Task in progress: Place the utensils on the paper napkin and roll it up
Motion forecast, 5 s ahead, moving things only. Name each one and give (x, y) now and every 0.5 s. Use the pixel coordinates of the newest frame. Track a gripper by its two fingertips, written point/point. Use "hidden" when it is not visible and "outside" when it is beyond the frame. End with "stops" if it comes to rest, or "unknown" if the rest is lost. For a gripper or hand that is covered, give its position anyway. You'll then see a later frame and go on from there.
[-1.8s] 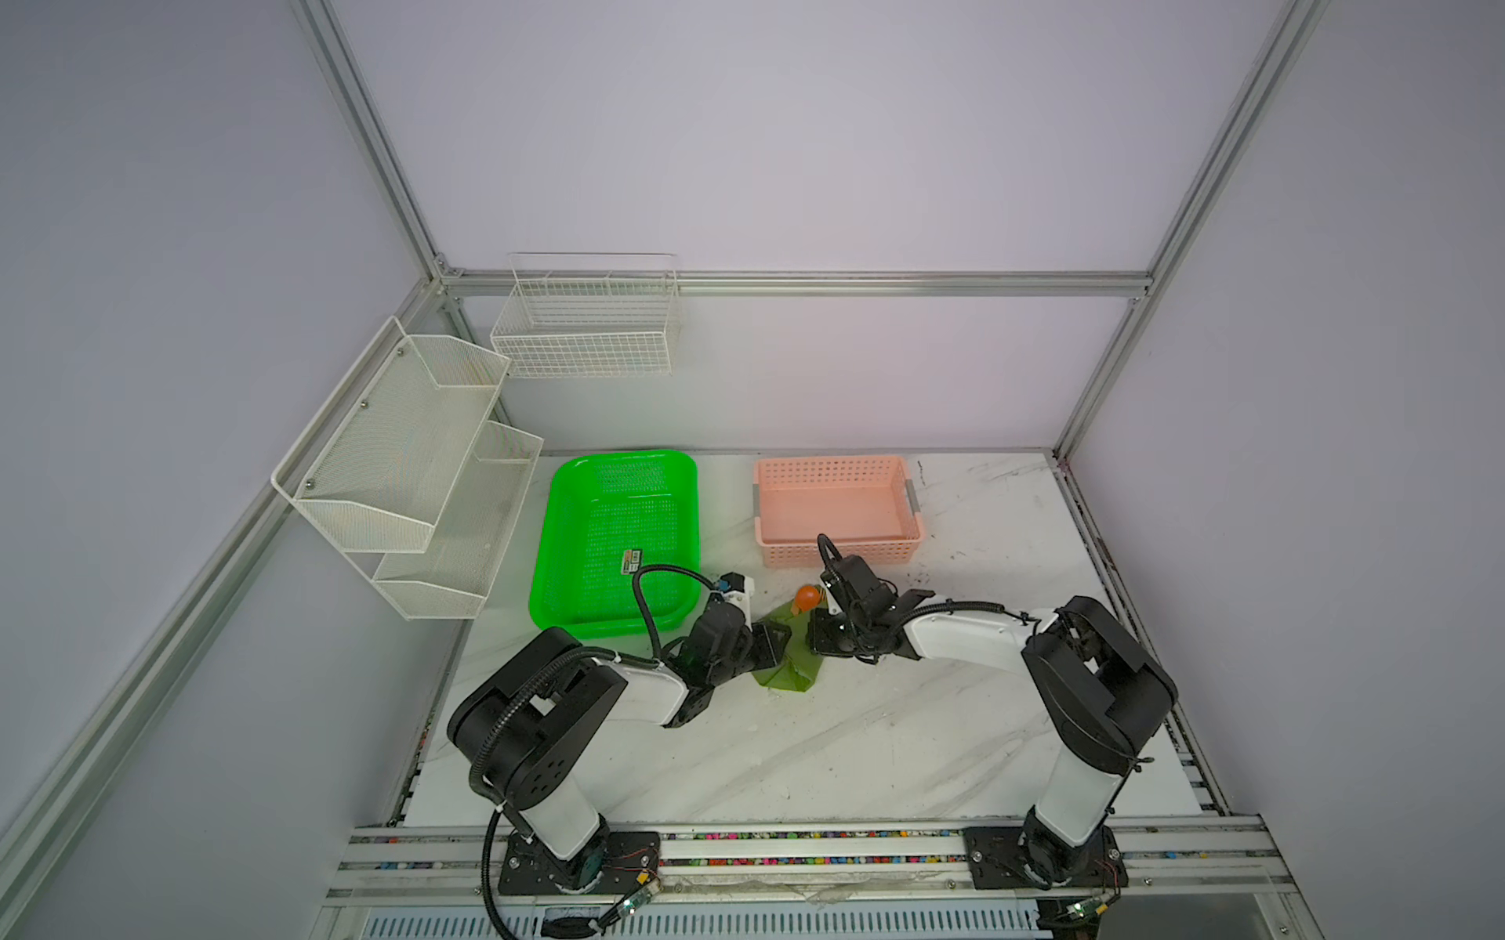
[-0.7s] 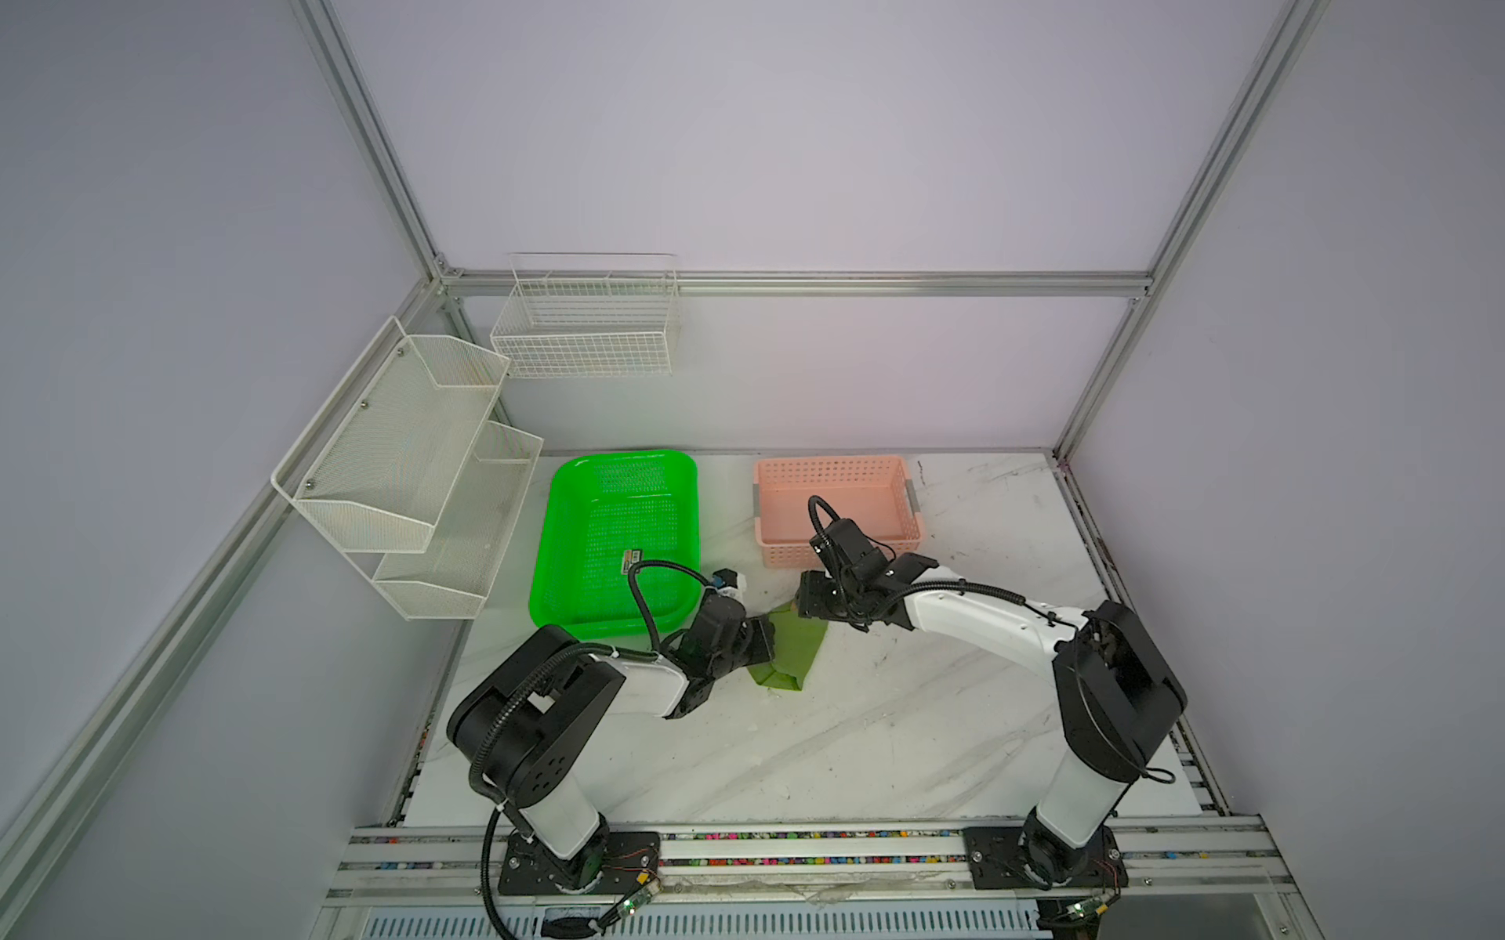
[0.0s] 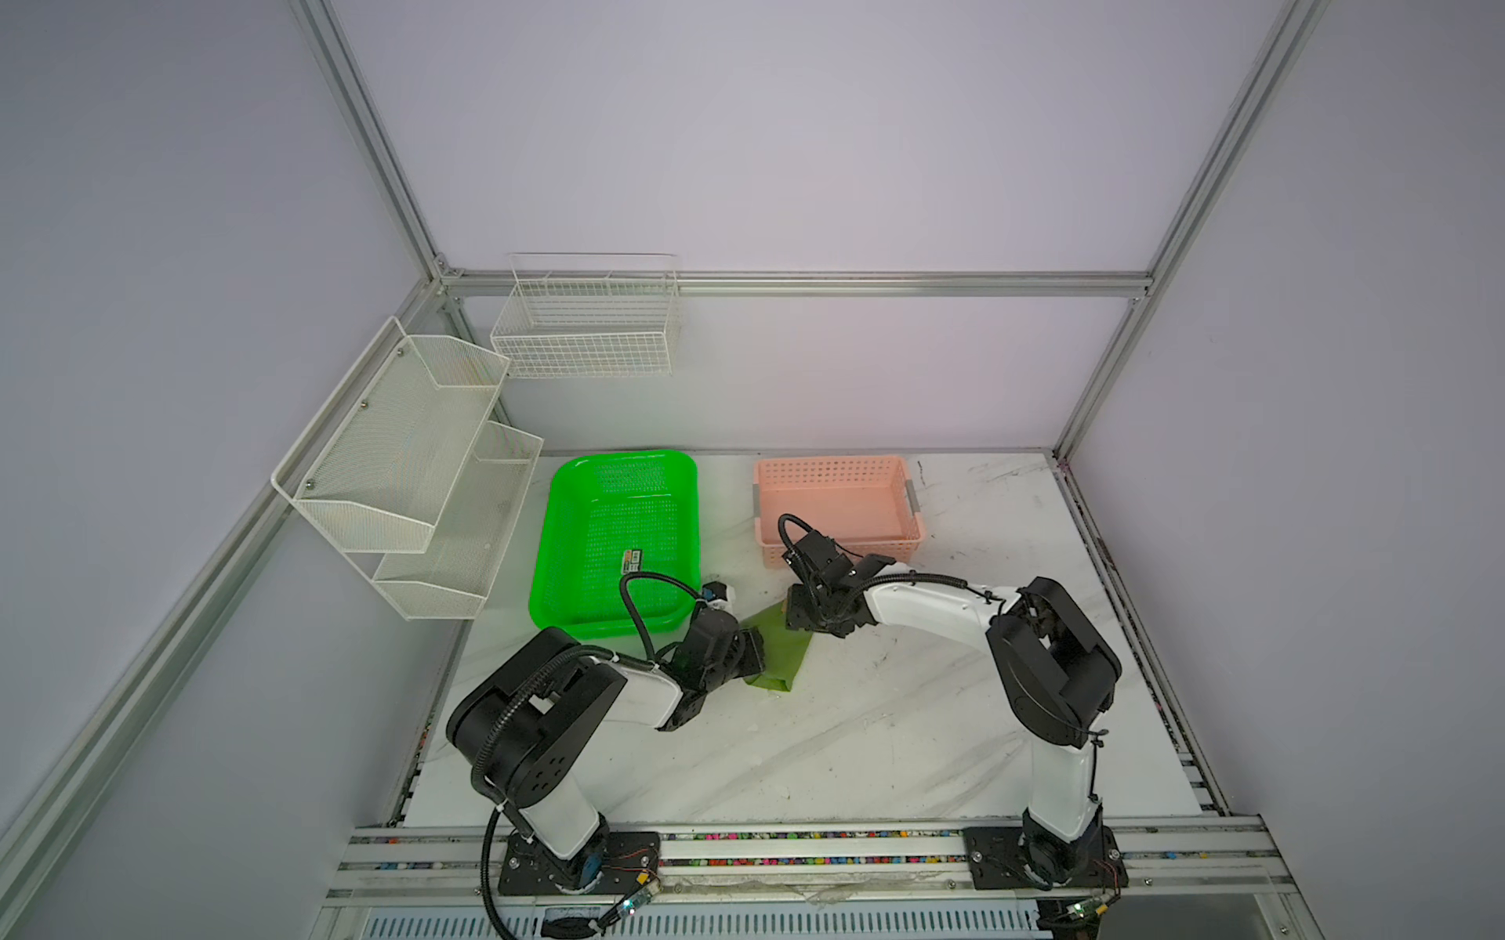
green paper napkin: (778, 644) (774, 646) (769, 648) (766, 650) (763, 652) (761, 654) (757, 656) stops
robot's left gripper: (759, 639)/(760, 639) (757, 641)/(758, 641) (756, 644)/(756, 643) (754, 646)/(755, 646) (752, 648)/(753, 648) (744, 650)/(745, 650) (736, 653)/(737, 652) stops
robot's right gripper: (790, 615)/(820, 618) (778, 620)/(808, 623) (776, 619)/(803, 620) (782, 621)/(793, 621) (781, 624)/(802, 623) (790, 616)/(811, 615) (777, 613)/(799, 614) (770, 624)/(792, 624) (772, 627)/(785, 627) (768, 628)/(786, 627) (768, 607)/(775, 607)

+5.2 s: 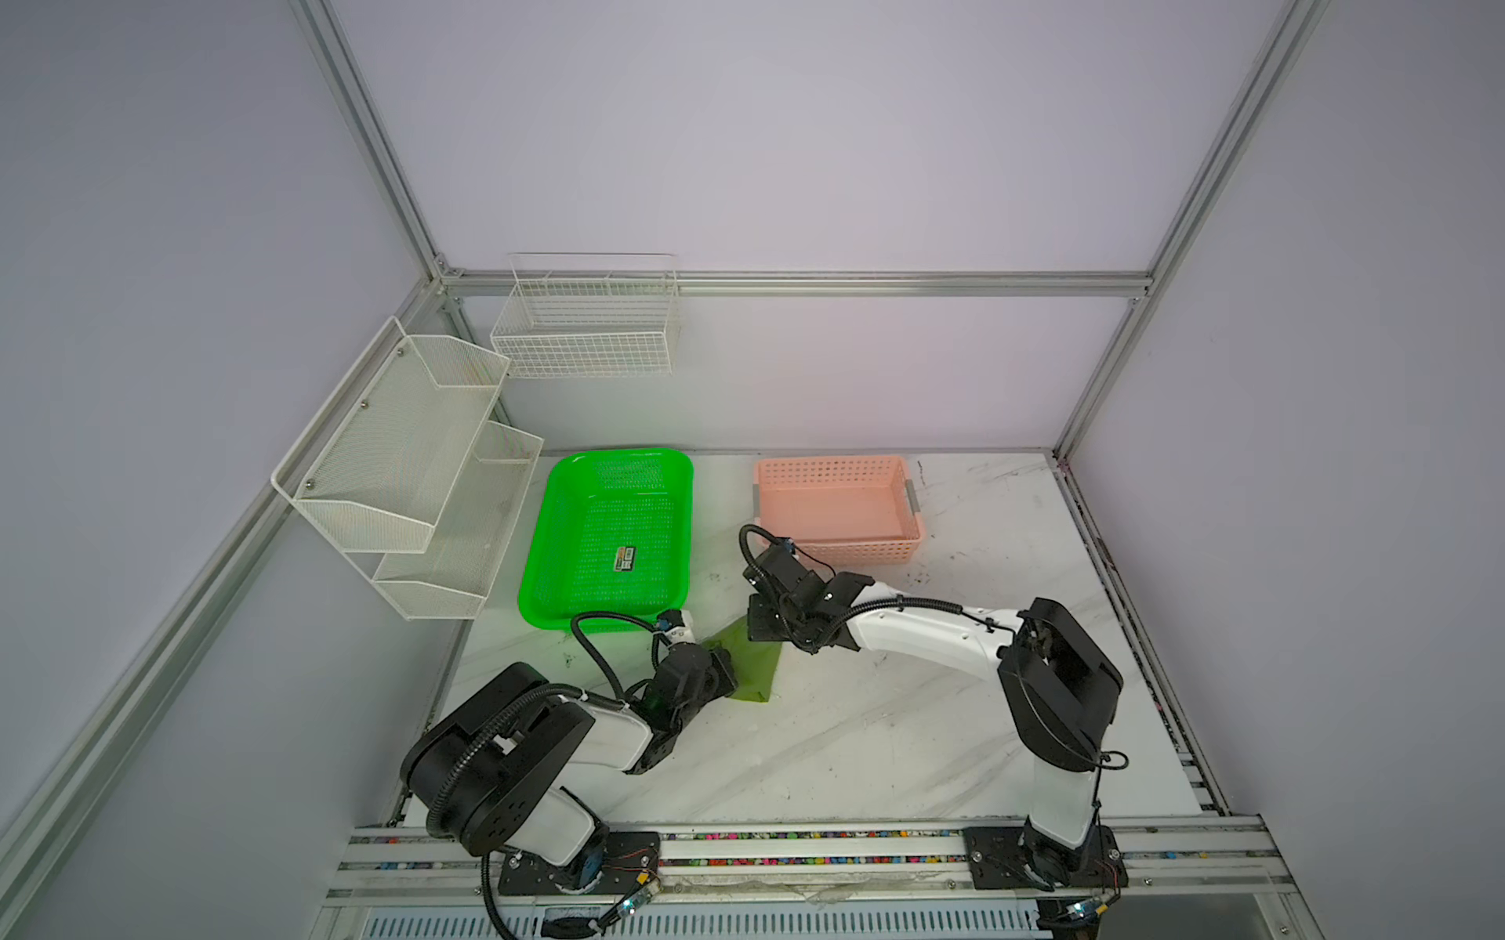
robot's left gripper: (725, 655)/(726, 655) (723, 657)/(724, 657) (718, 656)/(722, 654) (735, 628)/(738, 627) (777, 657)/(778, 657) (768, 673)/(769, 673) (760, 683)/(760, 683) stops
robot's right gripper: (761, 618)/(763, 618) (753, 629)/(754, 629) (755, 638)/(756, 638) (744, 637)/(745, 637) (744, 635)/(745, 635) (743, 635)/(744, 635) (743, 635)/(744, 635) (738, 634)/(747, 634) (766, 587)/(771, 587) (750, 631)/(751, 631) (749, 635)/(749, 635)

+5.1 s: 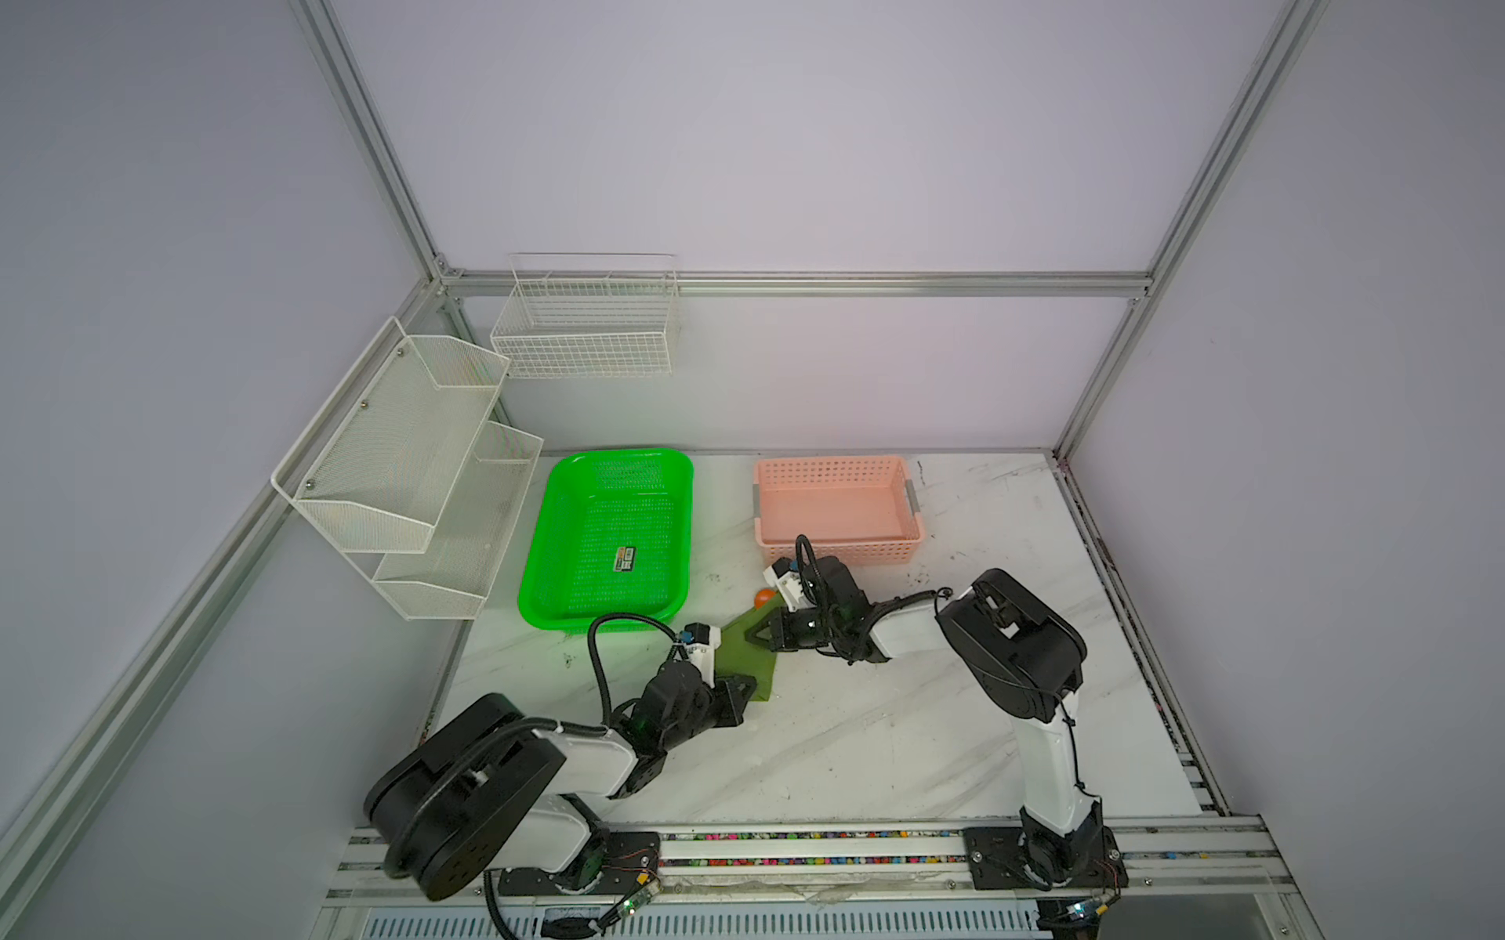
robot's left gripper: (753, 683)/(754, 682) (769, 641)/(770, 641) (778, 661)/(779, 661) (773, 662)/(774, 663) (769, 680)/(769, 680) (753, 696)/(754, 696) (718, 664)/(719, 664) (683, 677)/(713, 669) (689, 672)/(716, 662) (700, 666)/(722, 656) (706, 665)/(722, 656)

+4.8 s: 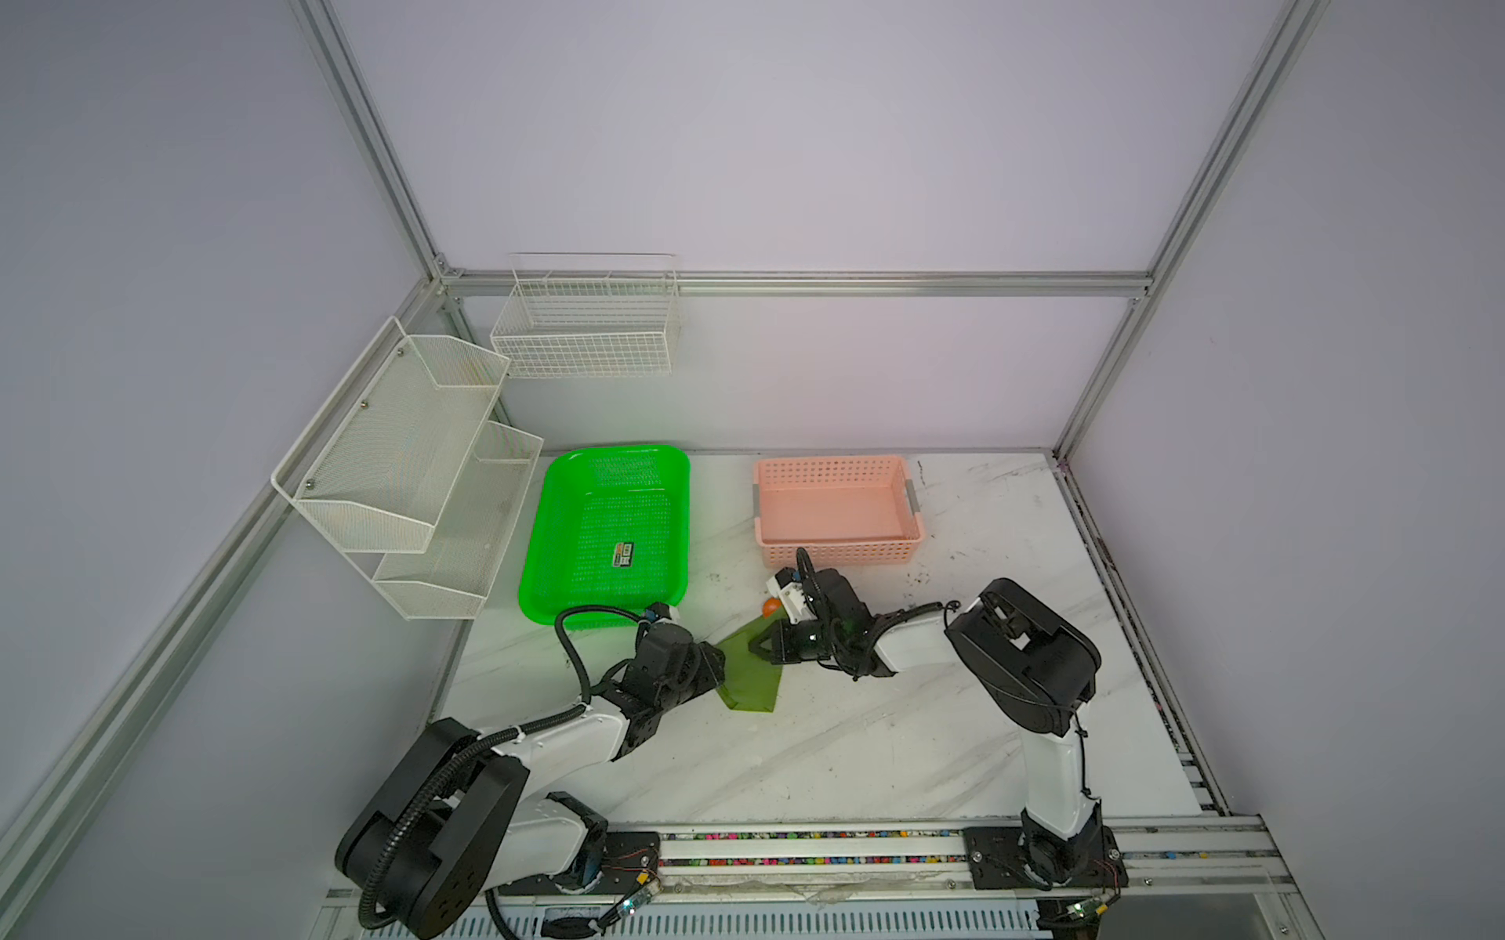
robot's left gripper: (700, 667)/(722, 656) (714, 661)/(720, 658) (724, 654)/(725, 653) (747, 655)/(748, 654) (761, 665)/(762, 665) (762, 675)/(763, 675) (760, 684)/(760, 684) (760, 688)/(761, 688) (754, 686)/(755, 686) (753, 700)/(754, 700) (758, 685)/(759, 685)
robot's right gripper: (751, 648)/(751, 648) (751, 649)/(752, 649) (751, 649)/(752, 649) (749, 650)/(750, 650) (748, 651)/(749, 651) (745, 650)/(749, 651) (742, 647)/(752, 648) (752, 624)/(766, 625) (763, 658)/(781, 659) (762, 661)/(783, 664) (751, 668)/(773, 671)

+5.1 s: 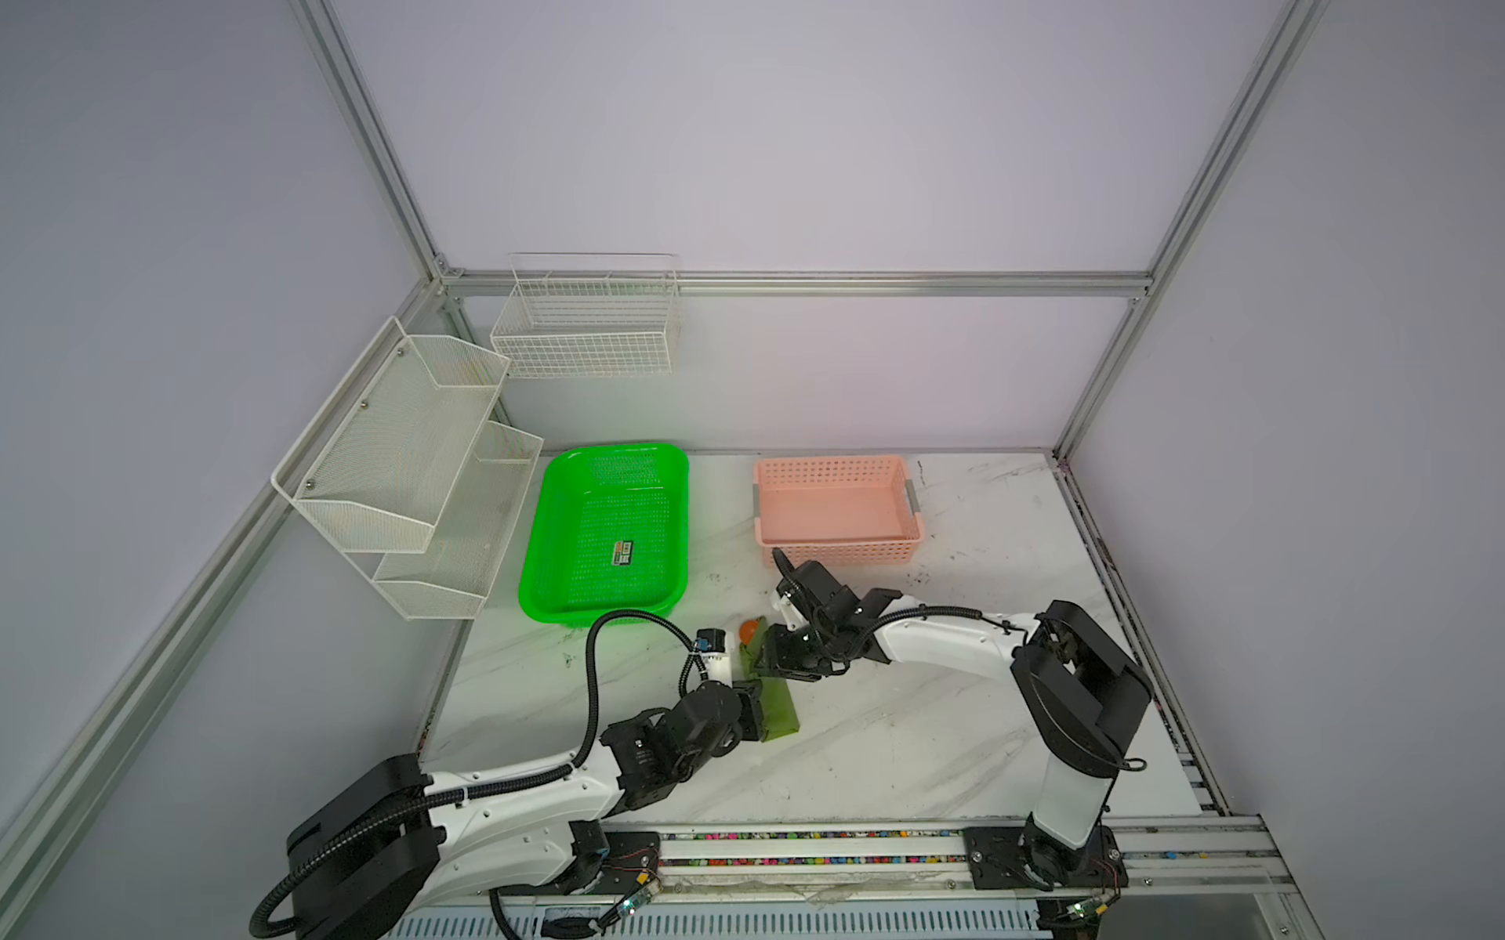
robot's left gripper: (759, 684)/(760, 684) (760, 695)/(760, 695) (761, 700)/(762, 700) (759, 697)/(770, 699) (738, 658)/(758, 661) (728, 649)/(739, 648) (764, 625)/(770, 625) (769, 649)/(772, 648) stops
robot's right gripper: (751, 670)/(773, 673) (747, 676)/(767, 678) (752, 685)/(760, 686) (756, 690)/(757, 690) (755, 693)/(756, 693) (756, 701)/(757, 701) (759, 702)/(760, 702) (759, 701)/(760, 701) (758, 697)/(759, 697) (762, 693)/(763, 693) (780, 675)/(781, 675)

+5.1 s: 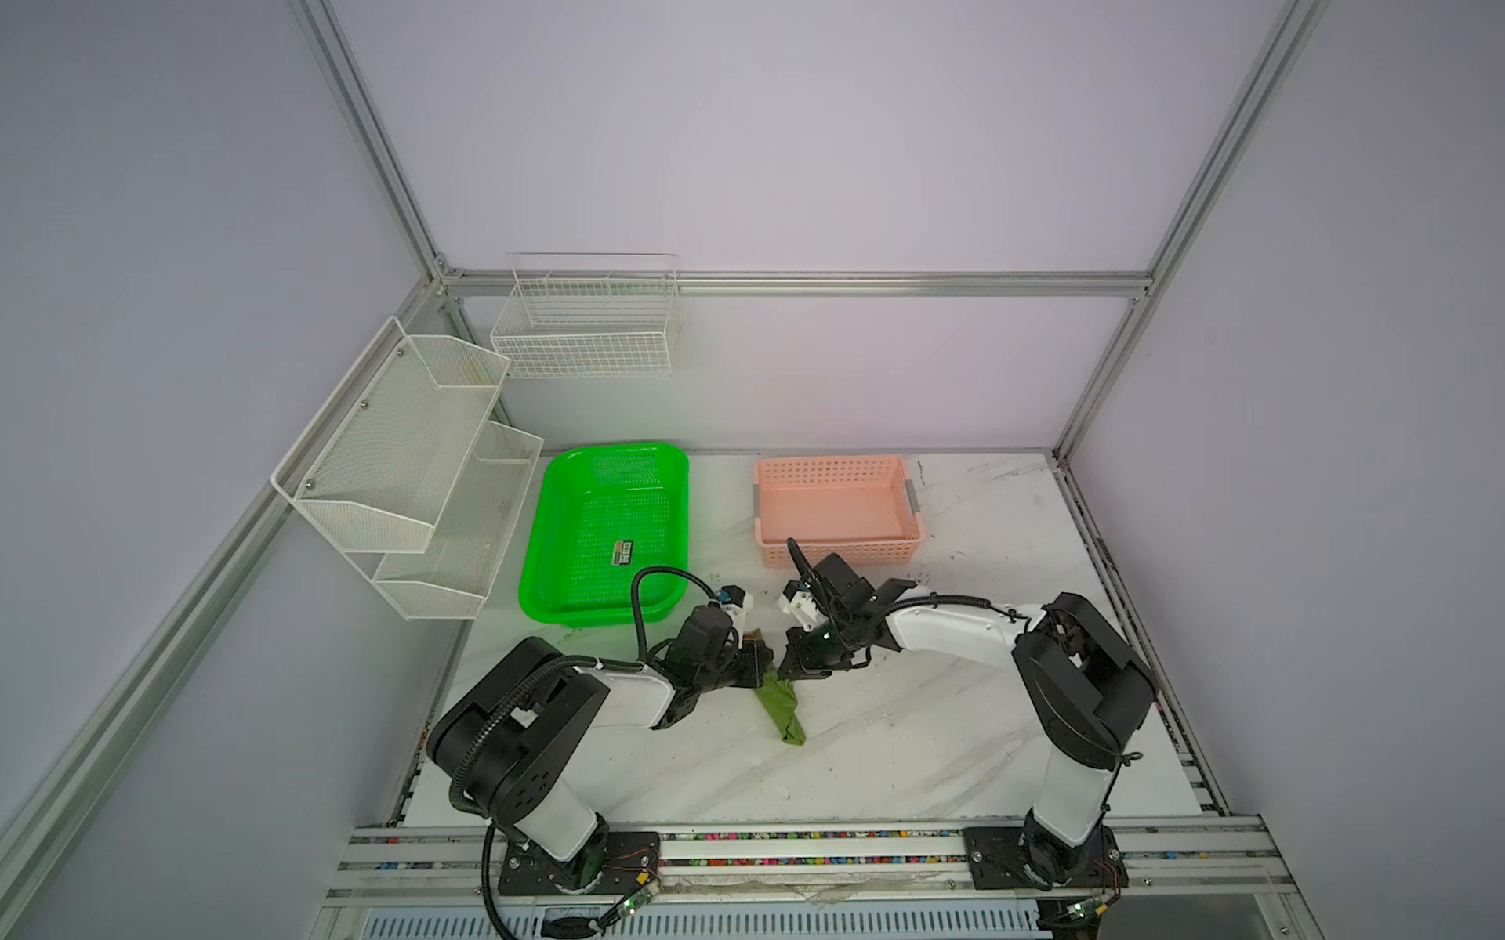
robot's left gripper: (770, 655)/(771, 655) (770, 655)/(771, 655) (768, 657)/(769, 657) (758, 624)/(770, 625) (747, 686)/(755, 687) (768, 719)/(774, 719) (777, 727)/(783, 728) (773, 724)/(780, 725) (720, 661)/(727, 659) (755, 641)/(761, 640) (761, 660)/(764, 660)

